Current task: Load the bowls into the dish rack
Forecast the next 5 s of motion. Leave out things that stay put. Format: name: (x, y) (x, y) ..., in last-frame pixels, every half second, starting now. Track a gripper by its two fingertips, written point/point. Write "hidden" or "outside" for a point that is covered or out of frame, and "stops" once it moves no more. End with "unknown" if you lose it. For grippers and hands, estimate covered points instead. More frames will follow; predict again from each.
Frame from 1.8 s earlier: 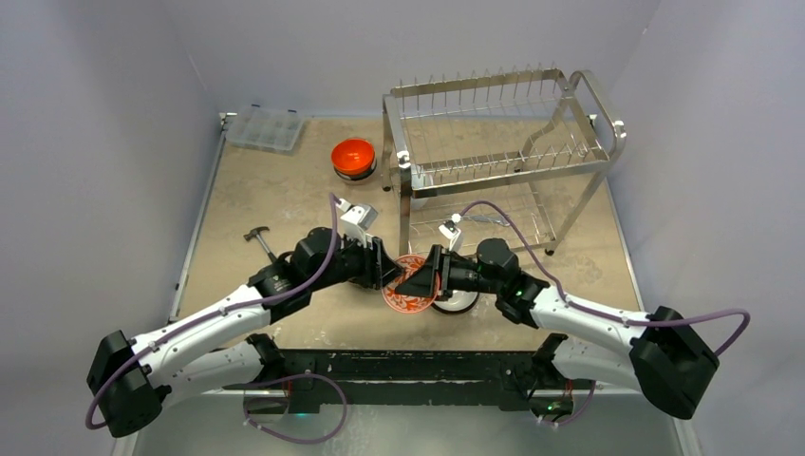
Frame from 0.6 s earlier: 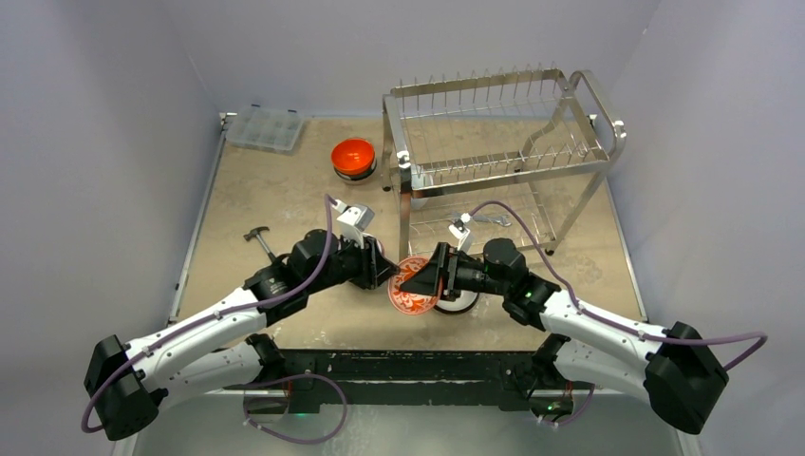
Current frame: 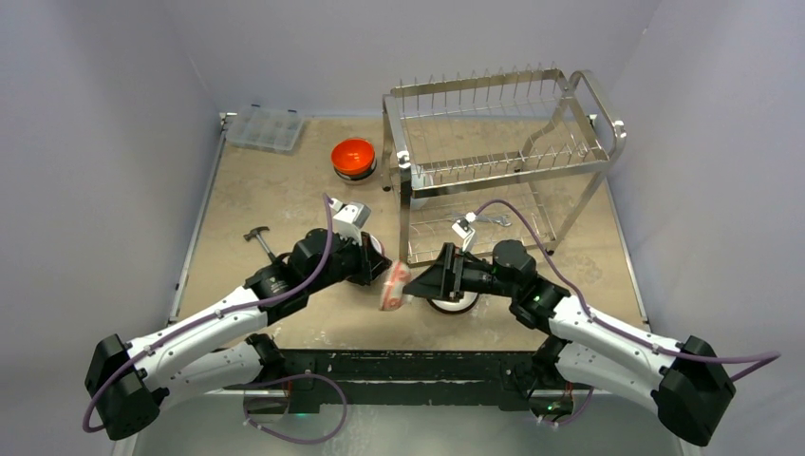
orange and white patterned bowl: (396, 287) (388, 320) (384, 339) (386, 338) (398, 324) (394, 303) (391, 284) (396, 280) (399, 281) (413, 274) (442, 253)
robot's left gripper: (390, 261)/(391, 262) (390, 261)/(395, 263) (362, 297)/(381, 300) (367, 332)/(382, 329) (383, 320)/(384, 320) (374, 299)/(375, 299) (372, 277)/(373, 277) (380, 273)/(381, 273) (379, 271)/(383, 271) (363, 261)/(385, 263) (355, 253)/(383, 255)
robot's right gripper: (404, 288)/(414, 292) (399, 288)/(412, 294) (398, 286)/(414, 288) (398, 286)/(415, 287) (398, 287)/(416, 288) (396, 283)/(415, 284) (393, 282)/(408, 286) (389, 283)/(400, 287) (392, 284)/(401, 288) (406, 278)/(415, 284) (439, 257)/(451, 264)

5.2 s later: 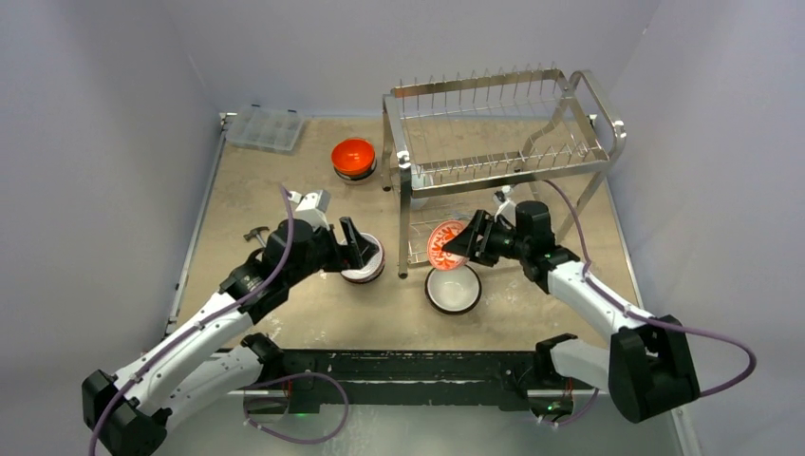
orange and white patterned bowl: (449, 246) (449, 218) (456, 198) (463, 180) (457, 181) (451, 181) (445, 181) stops
robot's left gripper: (348, 248)/(376, 247) (335, 239)/(358, 233) (323, 239)/(348, 233) (321, 240)/(348, 235) (323, 242)/(349, 237) (324, 242)/(350, 237) (324, 242)/(350, 237) (324, 242)/(350, 237) (324, 242)/(350, 237) (326, 244)/(349, 239) (324, 235)/(348, 225)
robot's right gripper: (443, 247)/(456, 253) (445, 217)/(460, 221) (453, 188)/(470, 192) (459, 181)/(477, 182) (446, 178)/(465, 178) (439, 177)/(459, 173) (446, 187)/(464, 183) (441, 187)/(465, 183) (435, 194)/(467, 191) (432, 212)/(461, 212) (432, 230)/(457, 232)

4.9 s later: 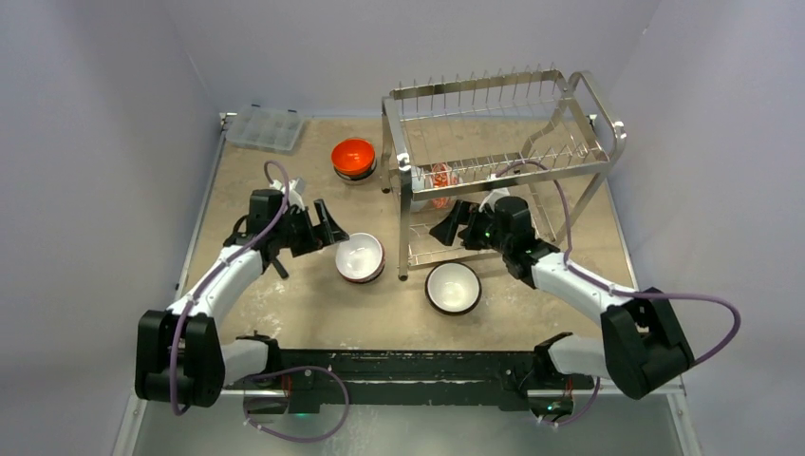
solid orange bowl: (353, 156) (353, 156) (353, 156) (349, 161) (343, 170) (340, 178) (354, 211) (374, 244) (403, 274) (412, 284) (414, 284)
dark blue bowl with cream interior: (353, 161) (353, 161) (353, 161) (362, 160) (377, 157) (387, 155) stops
black and white patterned bowl: (355, 166) (355, 166) (355, 166) (363, 165) (378, 162) (387, 160) stops
robot's left gripper: (324, 244)/(347, 236) (332, 184)/(353, 168) (341, 183)/(356, 165) (346, 179)/(353, 169) (342, 183)/(344, 181) (333, 185)/(335, 183) (335, 209)/(338, 207) (368, 257)/(370, 256) (404, 279)/(406, 280) (408, 283)/(411, 284) (398, 274)/(418, 280)
robot's right gripper: (432, 230)/(457, 232) (437, 238)/(460, 241) (440, 245)/(463, 247) (440, 245)/(463, 248) (440, 246)/(463, 249) (438, 247)/(461, 249) (432, 248)/(450, 247) (428, 269)/(437, 265) (413, 292)/(416, 287) stops

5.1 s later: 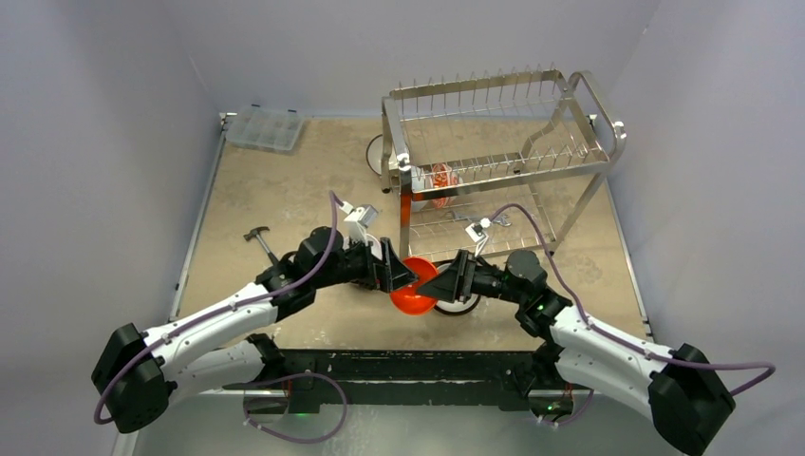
solid orange bowl: (415, 285) (418, 282) (445, 245) (455, 229) (469, 209) (482, 193) (483, 179) (481, 173) (475, 171) (469, 177) (469, 181)
robot's left gripper: (395, 271)/(418, 277) (374, 253)/(396, 252) (349, 242)/(367, 234) (326, 234)/(347, 226) (315, 224)/(341, 220) stops
robot's right gripper: (416, 289)/(421, 288) (418, 285)/(426, 286) (445, 247)/(454, 251) (453, 230)/(466, 232) (467, 209)/(485, 211) (478, 196)/(499, 199) (478, 179)/(499, 180) (474, 173)/(495, 172) (466, 176)/(487, 172) (466, 182)/(488, 176) (465, 187)/(495, 179)

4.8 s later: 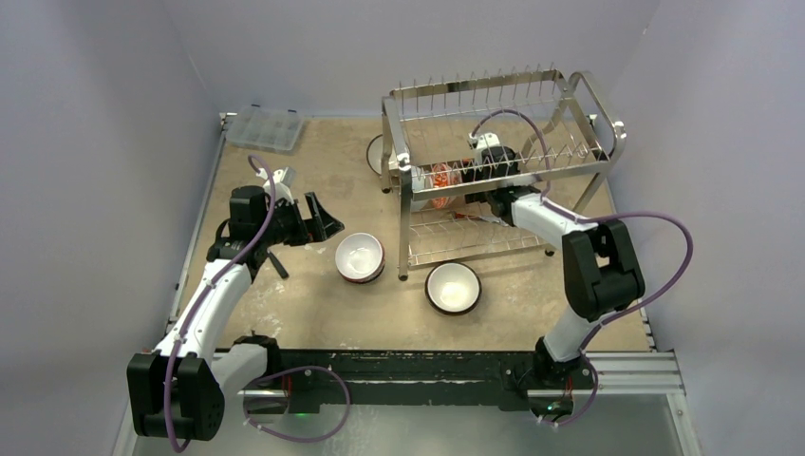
dark blue bowl with cream interior: (387, 155) (387, 155) (387, 155) (387, 155) (387, 155) (387, 155) (389, 153) (365, 162) (348, 193) (344, 217) (345, 222)
black and white patterned bowl: (387, 160) (387, 160) (387, 160) (387, 160) (387, 160) (387, 160) (389, 158) (367, 166) (350, 198) (346, 221) (346, 225)
robot's left gripper: (316, 229)/(342, 226) (316, 229)/(342, 225) (316, 229)/(342, 225) (316, 233)/(343, 226) (334, 191)/(359, 181) (359, 170)/(380, 160) (380, 160)/(384, 158) (358, 170)/(361, 168) (334, 207)/(337, 204) (331, 235)/(335, 233) (323, 239)/(340, 226)
robot's right gripper: (468, 188)/(488, 183) (461, 196)/(494, 191) (445, 214)/(474, 212) (434, 233)/(456, 232) (435, 240)/(452, 238) (438, 249)/(454, 247) stops

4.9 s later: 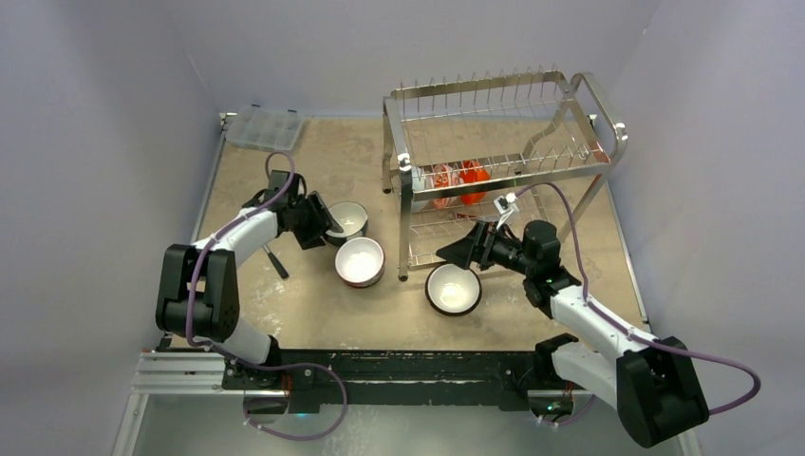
dark blue bowl with cream interior: (346, 222) (341, 222) (338, 222) (341, 220) (340, 221) (340, 221) (340, 218) (339, 212) (359, 260) (379, 280) (397, 295)
robot's left gripper: (326, 241)/(341, 230) (313, 231)/(330, 221) (310, 225)/(323, 219) (320, 227)/(321, 227) (310, 219)/(318, 216) (321, 224)/(325, 223) (315, 220)/(317, 219) (317, 217)/(318, 216) (337, 259)/(338, 259) (353, 277)/(354, 277) (377, 290)/(378, 290)
robot's right gripper: (438, 250)/(453, 248) (437, 251)/(452, 249) (437, 251)/(452, 250) (437, 251)/(453, 249) (437, 251)/(453, 249) (438, 251)/(453, 249) (438, 249)/(453, 247) (438, 247)/(453, 245) (437, 251)/(450, 249) (425, 266)/(433, 264) (411, 286)/(418, 286)

